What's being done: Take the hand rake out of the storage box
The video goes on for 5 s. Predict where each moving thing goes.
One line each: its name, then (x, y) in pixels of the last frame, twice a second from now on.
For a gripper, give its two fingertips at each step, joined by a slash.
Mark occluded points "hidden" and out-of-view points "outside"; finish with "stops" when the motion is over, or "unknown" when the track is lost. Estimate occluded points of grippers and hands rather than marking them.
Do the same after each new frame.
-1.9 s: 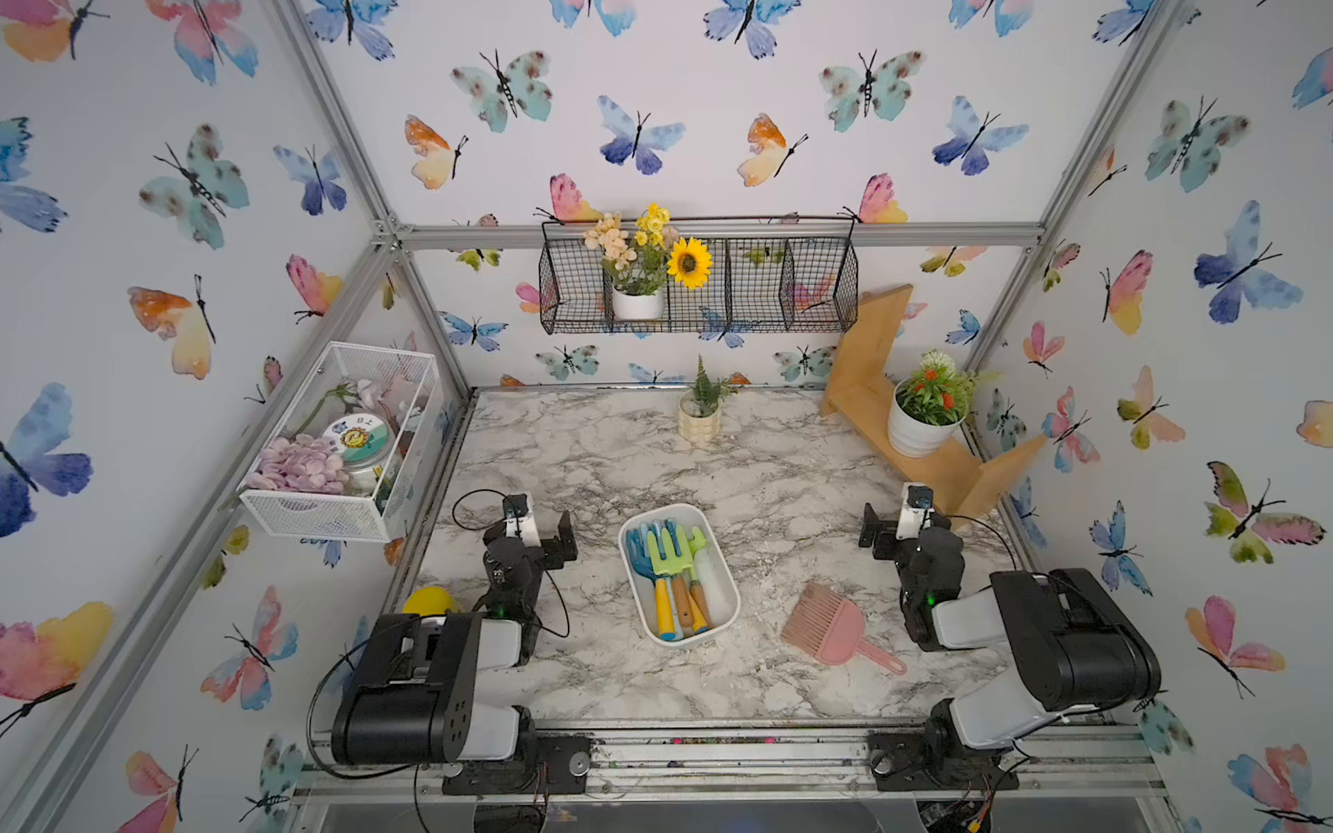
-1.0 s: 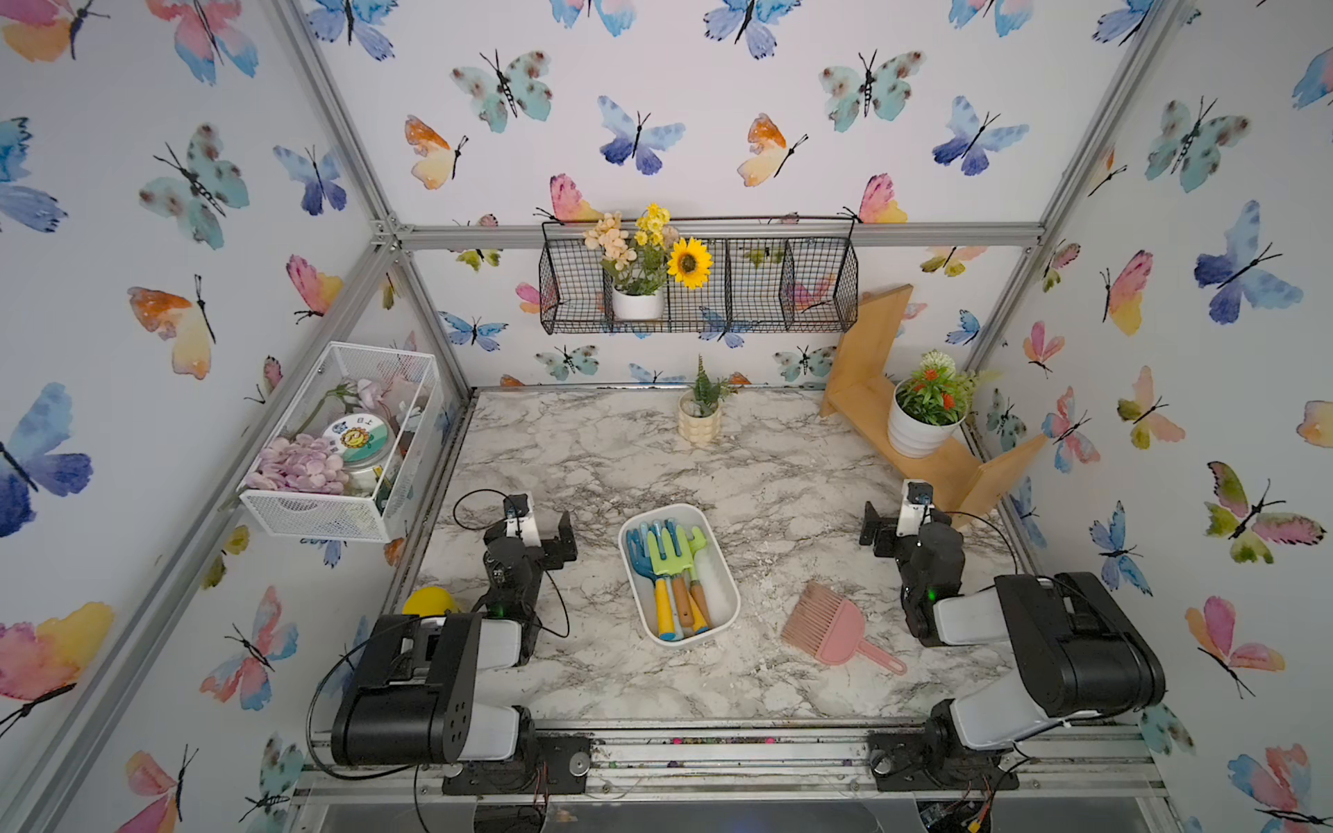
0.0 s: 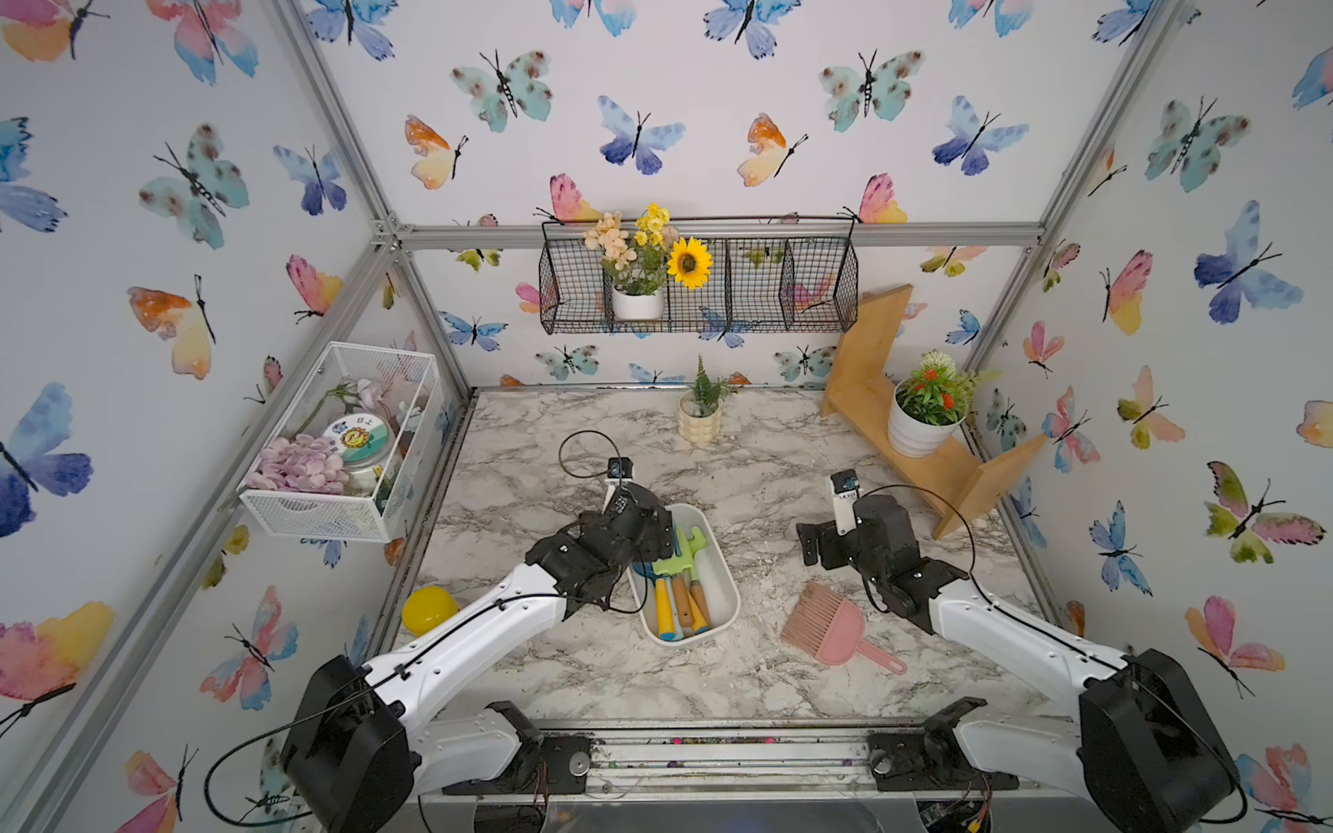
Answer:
wide green hand rake with wooden handle: (675, 571) (675, 571) (675, 571) (674, 571) (673, 570) (697, 547) (786, 464) (826, 470) (838, 500) stops
robot's left gripper: (609, 520)/(662, 519) (590, 565)/(644, 548) (545, 552)/(596, 526) (545, 556)/(596, 532) (543, 555)/(595, 530) (541, 553)/(594, 529) stops
robot's right gripper: (800, 527)/(847, 516) (741, 529)/(782, 514) (684, 574)/(712, 560) (672, 588)/(692, 579) (671, 593)/(686, 587) (678, 582)/(689, 578) (768, 476)/(780, 475) (821, 493)/(832, 493) (838, 518)/(849, 519) (835, 521)/(850, 522) (838, 494)/(861, 496)

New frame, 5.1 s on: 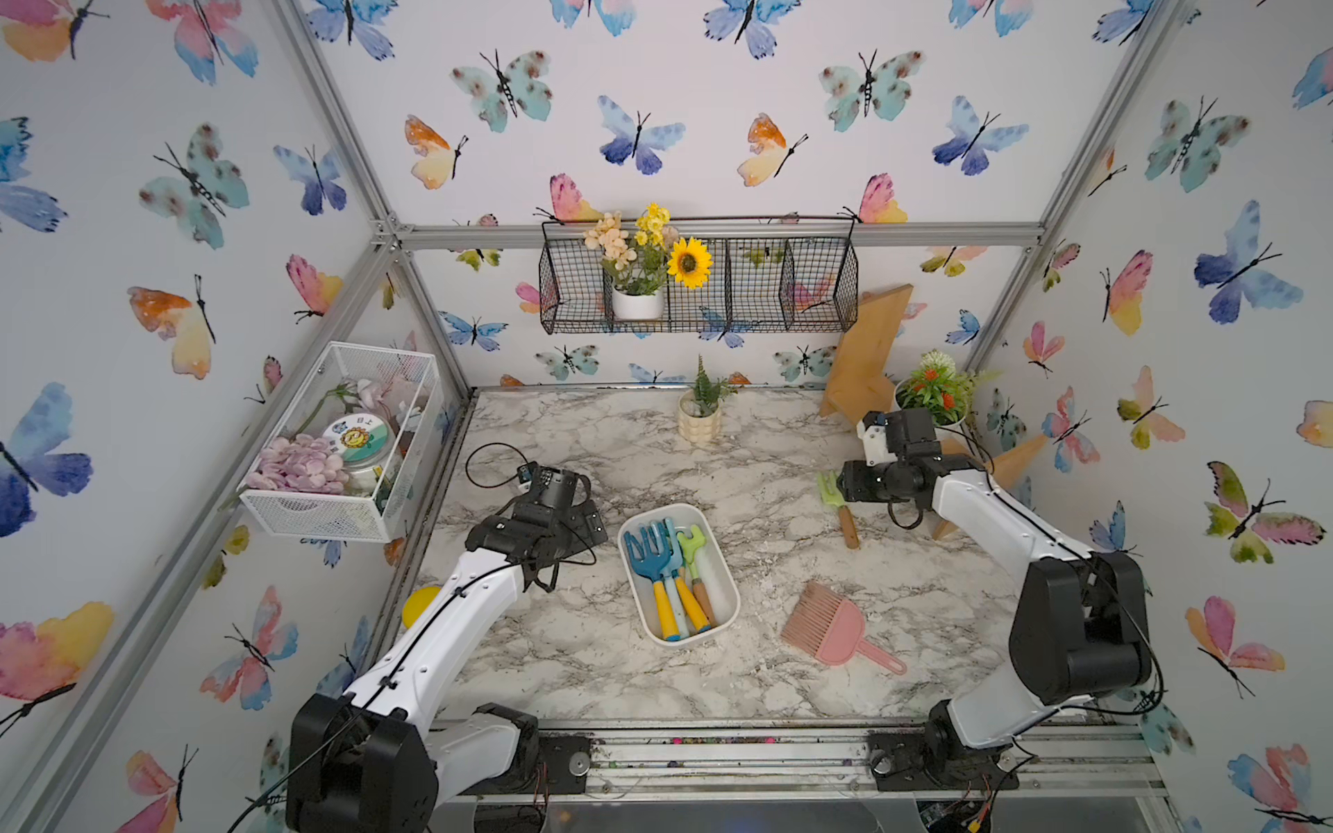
robot's right gripper: (834, 485)/(858, 486) (718, 531)/(742, 523) (649, 593)/(671, 580) (652, 609)/(671, 598) (651, 611)/(668, 601) (648, 612)/(665, 602) (649, 607)/(659, 602) (655, 573)/(658, 571) (648, 582)/(661, 578) stops

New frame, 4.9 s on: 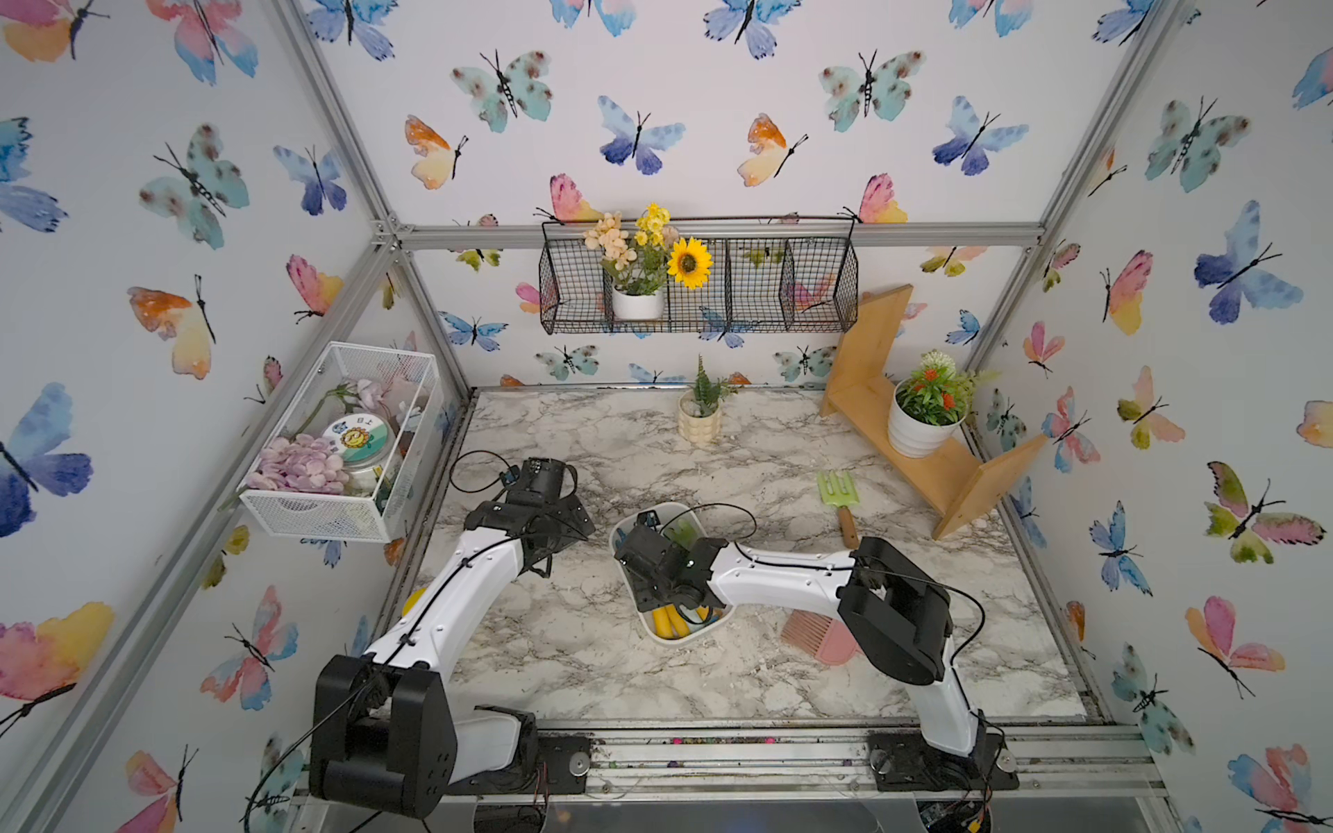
blue fork with yellow handle: (652, 575) (652, 571) (698, 502) (777, 485) (782, 490) (784, 498) (792, 505) stops
robot's right gripper: (645, 585)/(656, 582) (646, 576)/(655, 574) (696, 506)/(705, 505) (776, 491)/(784, 491) (784, 496)/(792, 496) (781, 505)/(789, 505) (790, 508)/(798, 509) (796, 518)/(804, 518) (795, 520)/(805, 521) (794, 518)/(809, 518) (729, 512)/(747, 506)

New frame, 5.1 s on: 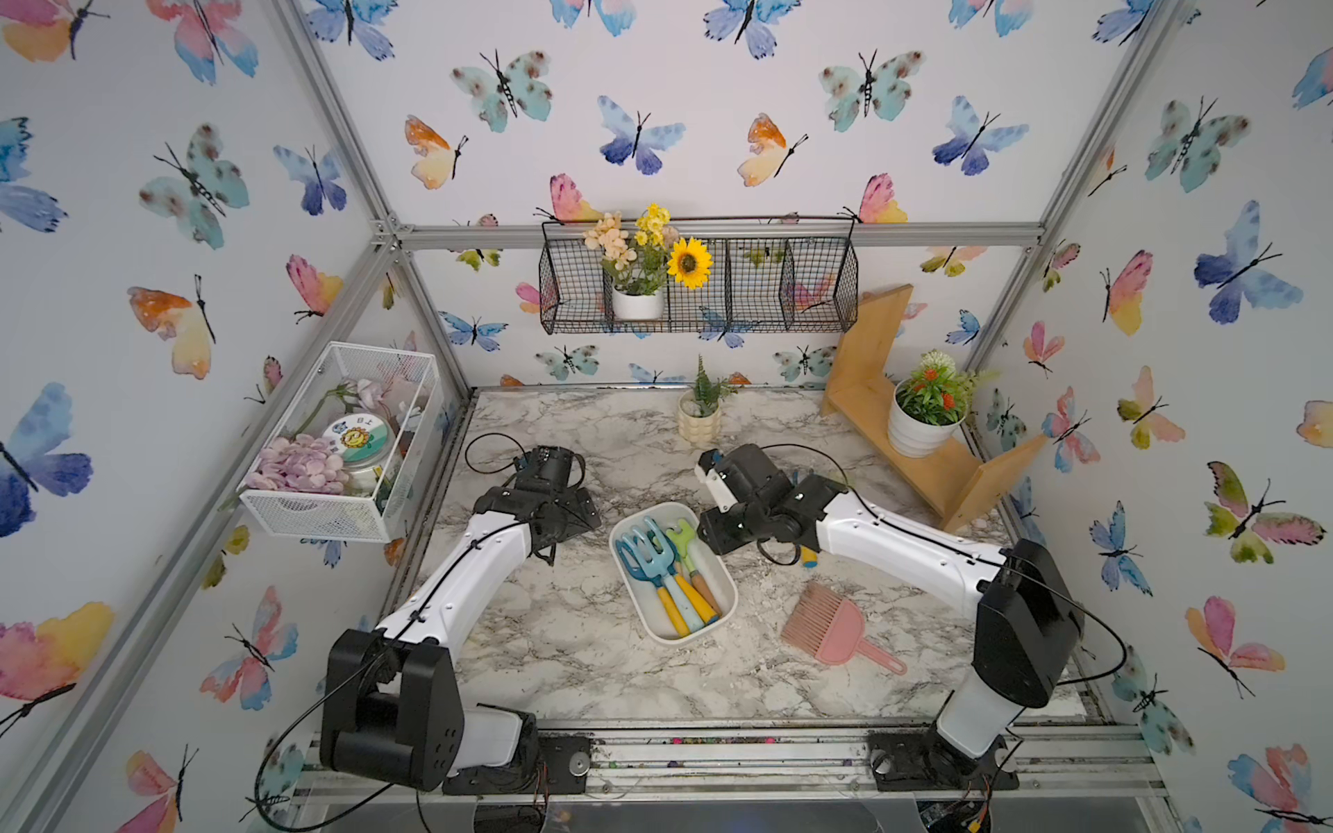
pale blue hand fork: (666, 569) (666, 569) (666, 569) (666, 569) (666, 569) (664, 564) (660, 553) (691, 523) (732, 500) (756, 504) (756, 515)
robot's right gripper: (700, 533)/(718, 526) (660, 589)/(678, 578) (663, 596)/(681, 585) (661, 595)/(677, 585) (669, 594)/(679, 589) (668, 590)/(678, 585) (664, 575)/(674, 570) (692, 541)/(702, 538) (736, 517)/(746, 516) (756, 524)/(765, 524) (755, 532)/(765, 532)

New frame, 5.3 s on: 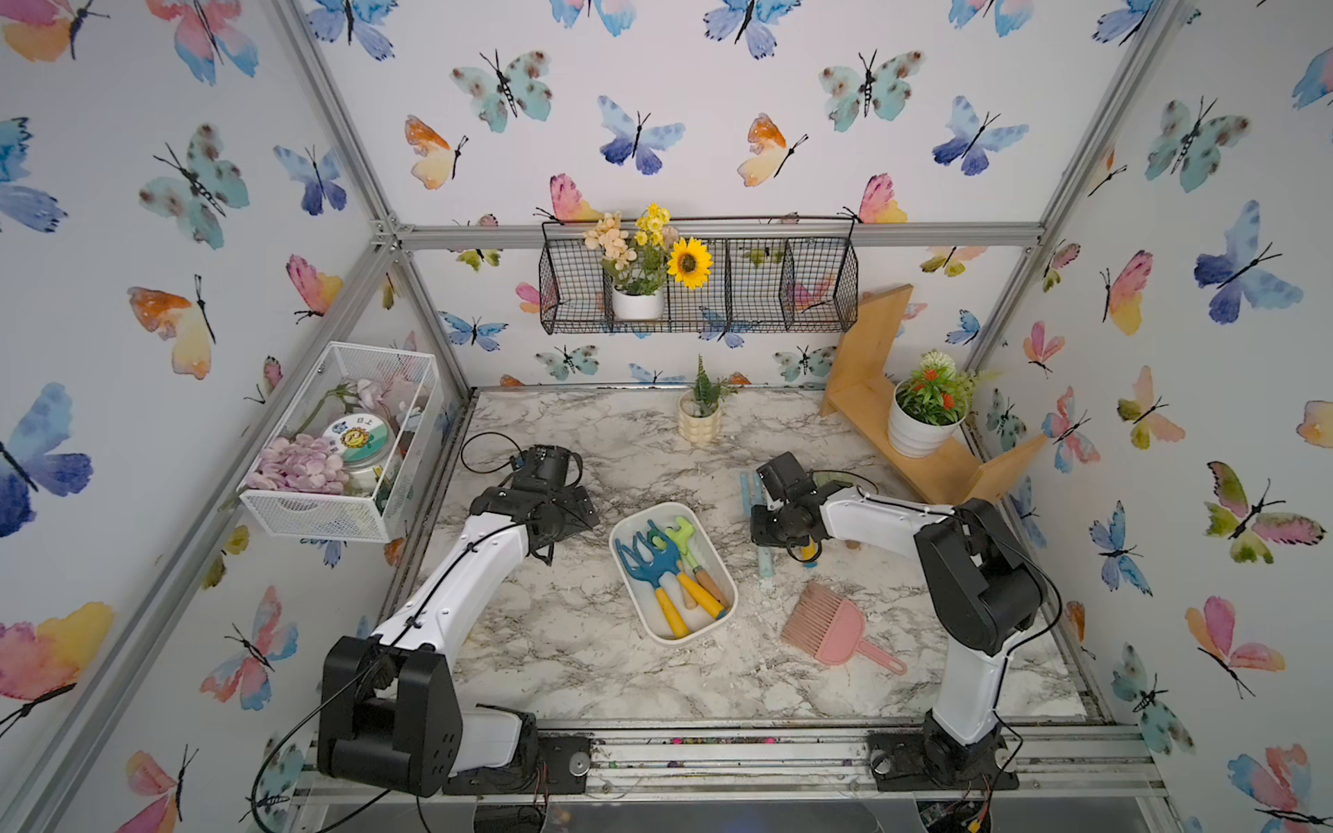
blue rake with yellow handle: (681, 571) (681, 571) (681, 571) (681, 571) (681, 571) (681, 571) (681, 571) (681, 571) (679, 569) (669, 556) (703, 505)
robot's right gripper: (756, 534)/(765, 535) (757, 534)/(766, 535) (754, 528)/(763, 529) (754, 527)/(766, 529) (752, 525)/(770, 527) (703, 515)/(723, 508) (673, 574)/(689, 558) (678, 593)/(694, 577) (679, 595)/(687, 587) (666, 570)/(674, 561) (703, 511)/(714, 507)

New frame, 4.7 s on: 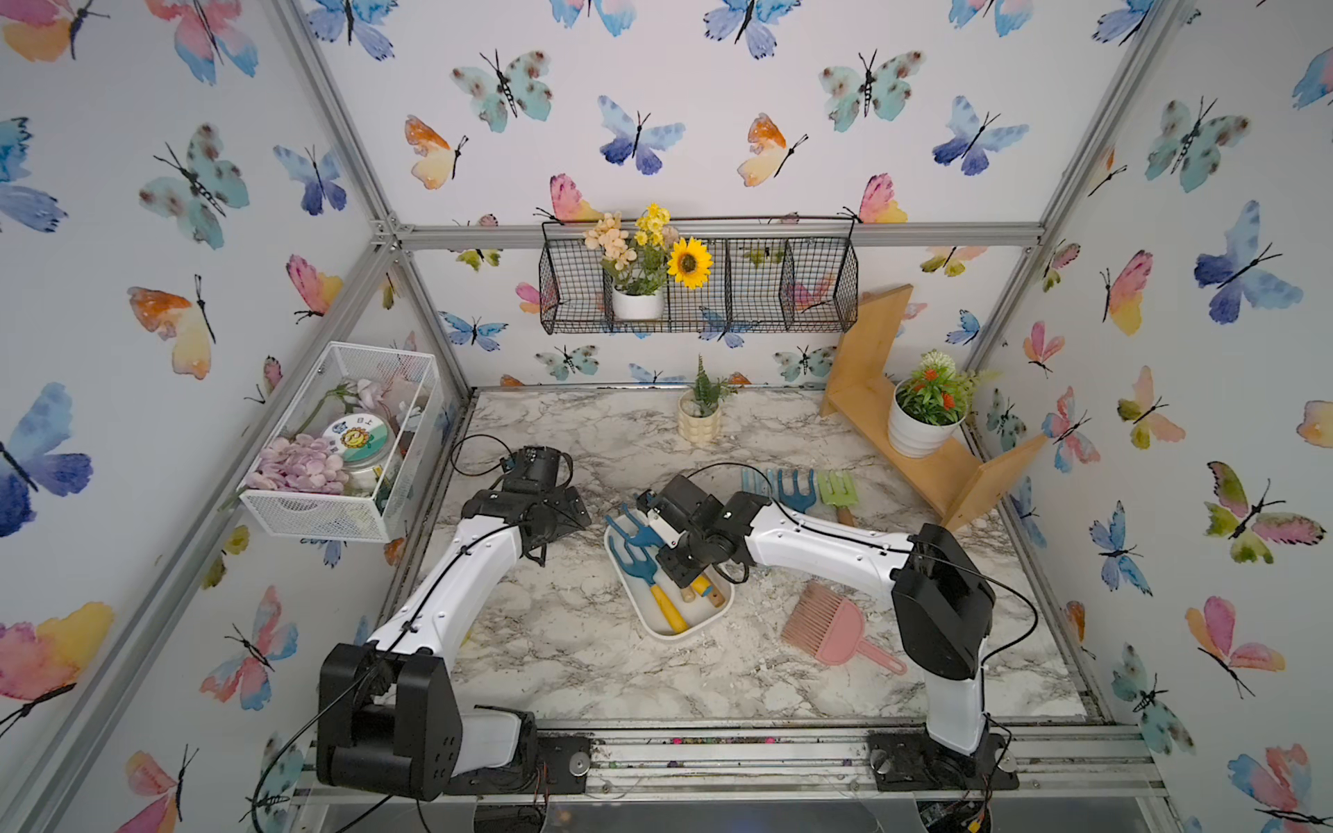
blue rake with yellow handle: (664, 550) (723, 483) (723, 504) (722, 514) stops
white storage box: (669, 569) (669, 569) (669, 569) (669, 569) (669, 569) (669, 569) (669, 569) (669, 569) (669, 569) (669, 575) (610, 562)
blue claw cultivator with yellow handle: (650, 581) (650, 581) (650, 581) (650, 581) (650, 581) (650, 581) (650, 581) (650, 581) (650, 581) (652, 585) (596, 573)
green claw rake with wooden handle: (689, 560) (689, 560) (689, 560) (689, 560) (689, 560) (689, 560) (689, 560) (689, 560) (689, 560) (689, 566) (631, 558)
small green rake with pale handle: (669, 560) (669, 560) (669, 560) (669, 560) (669, 560) (669, 560) (669, 560) (669, 560) (669, 560) (673, 562) (612, 556)
robot's left gripper: (521, 538)/(573, 514) (520, 539)/(572, 514) (520, 539)/(572, 514) (520, 539)/(572, 514) (520, 539)/(572, 514) (521, 539)/(573, 514) (574, 563)/(621, 547) (591, 602)/(618, 592) (606, 584)/(627, 574) (618, 580)/(621, 578) (560, 569)/(564, 568)
robot's right gripper: (668, 565)/(677, 557) (720, 503)/(730, 501) (722, 518)/(732, 518) (719, 528)/(730, 529) (718, 536)/(729, 537) (712, 534)/(729, 535) (712, 508)/(734, 507) stops

